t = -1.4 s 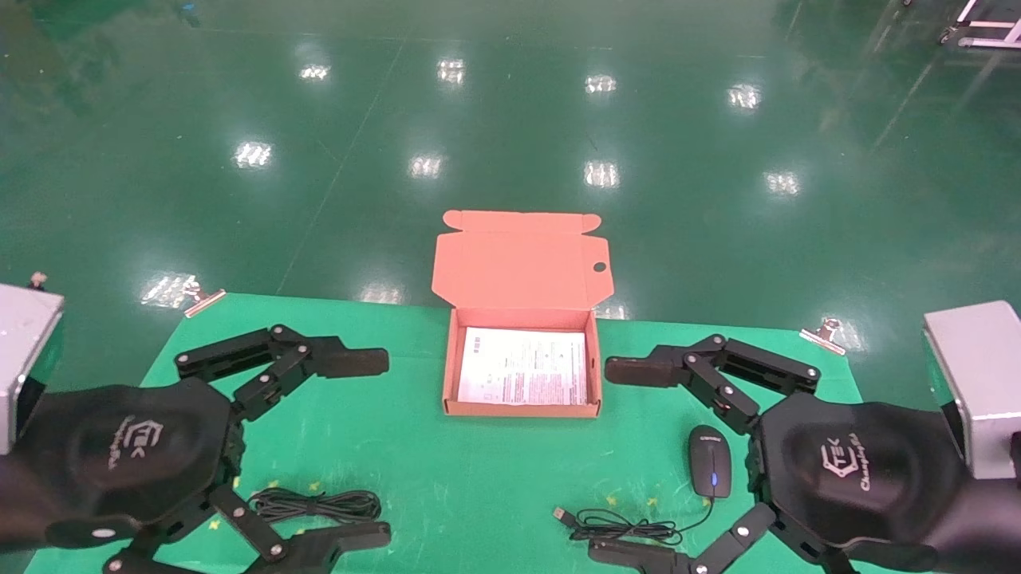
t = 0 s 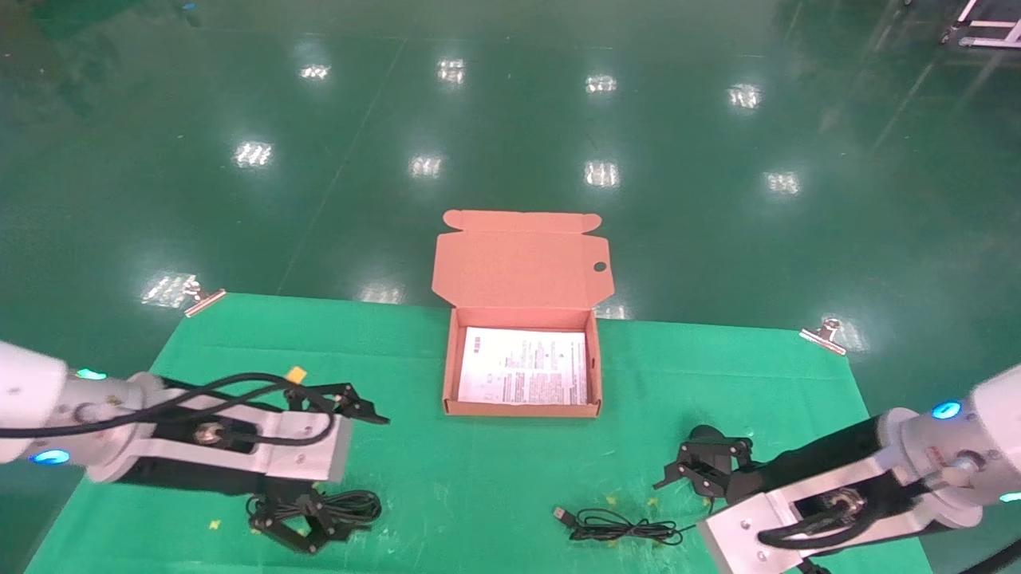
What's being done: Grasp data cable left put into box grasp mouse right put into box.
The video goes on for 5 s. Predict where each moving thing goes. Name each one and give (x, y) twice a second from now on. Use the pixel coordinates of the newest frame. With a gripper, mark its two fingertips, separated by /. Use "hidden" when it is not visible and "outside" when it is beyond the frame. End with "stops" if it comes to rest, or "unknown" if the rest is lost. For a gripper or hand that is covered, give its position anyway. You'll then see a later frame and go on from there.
coiled black data cable: (314, 505) (314, 505) (314, 505) (314, 505) (315, 504) (316, 501) (317, 497) (314, 491) (308, 308) (346, 168) (350, 155)
black wired mouse: (708, 461) (708, 461) (708, 461) (708, 461) (708, 461) (708, 461) (708, 461) (708, 459) (673, 359) (591, 202) (569, 182)
robot's left gripper: (358, 529)/(377, 446) (320, 526)/(344, 456) (305, 549)/(323, 481) (306, 540)/(316, 476) (304, 536)/(312, 474) (307, 532)/(313, 479) (311, 521)/(315, 490) (309, 481)/(310, 472) (310, 320)/(310, 313) (339, 177)/(338, 169) (351, 151)/(349, 143)
robot's right gripper: outside/(658, 511) outside/(672, 508) outside/(663, 518) outside/(656, 512) (671, 562)/(650, 499) (668, 558)/(650, 505) (661, 545)/(652, 519) (660, 496)/(659, 488) (656, 285)/(656, 280) (570, 117)/(570, 112) (527, 91)/(527, 85)

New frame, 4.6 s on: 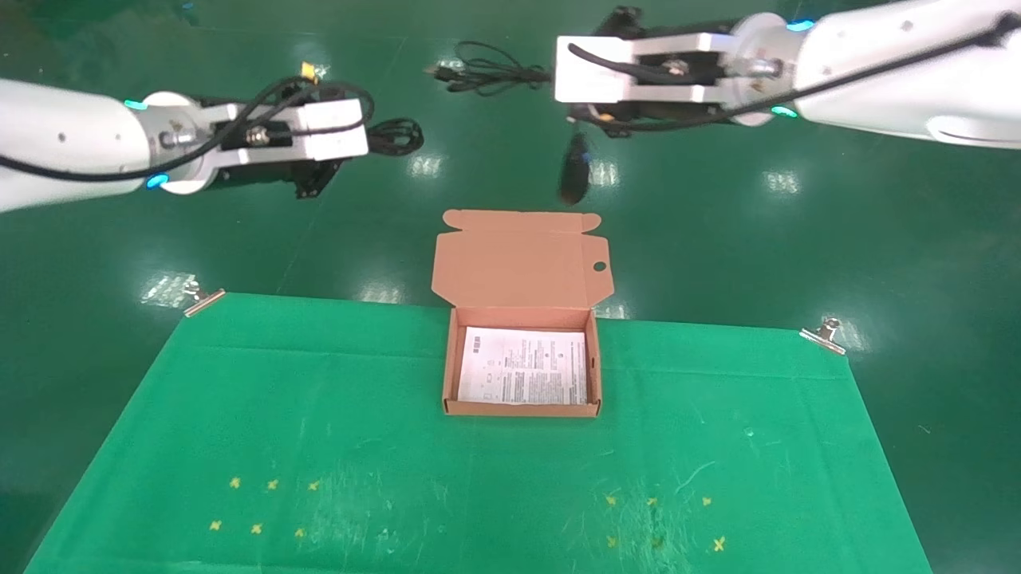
coiled black data cable: (354, 140) (348, 159) (318, 193) (289, 219) (282, 224) (295, 229) (337, 251) (448, 314) (507, 344) (523, 351) (517, 361)
black wired mouse: (574, 171) (567, 185) (547, 249) (517, 328) (505, 365) (507, 377) (512, 381) (511, 385) (508, 387) (504, 388) (497, 389)
robot's left gripper: (345, 164)/(343, 156) (347, 157)/(345, 149) (304, 208)/(304, 201) (271, 234)/(270, 227) (269, 236)/(268, 229) (270, 237)/(269, 230) (344, 277)/(344, 270) (455, 326)/(456, 320) (508, 351)/(509, 345) (513, 347)/(514, 337) (509, 223)/(509, 194)
robot's right gripper: (556, 102)/(556, 96) (526, 98)/(527, 93) (516, 198)/(516, 193) (495, 276)/(496, 272) (491, 313)/(491, 309) (523, 345)/(524, 341) (545, 344)/(548, 334) (614, 334)/(623, 301) (657, 341)/(673, 286) (661, 343)/(680, 282) (667, 237)/(688, 169)

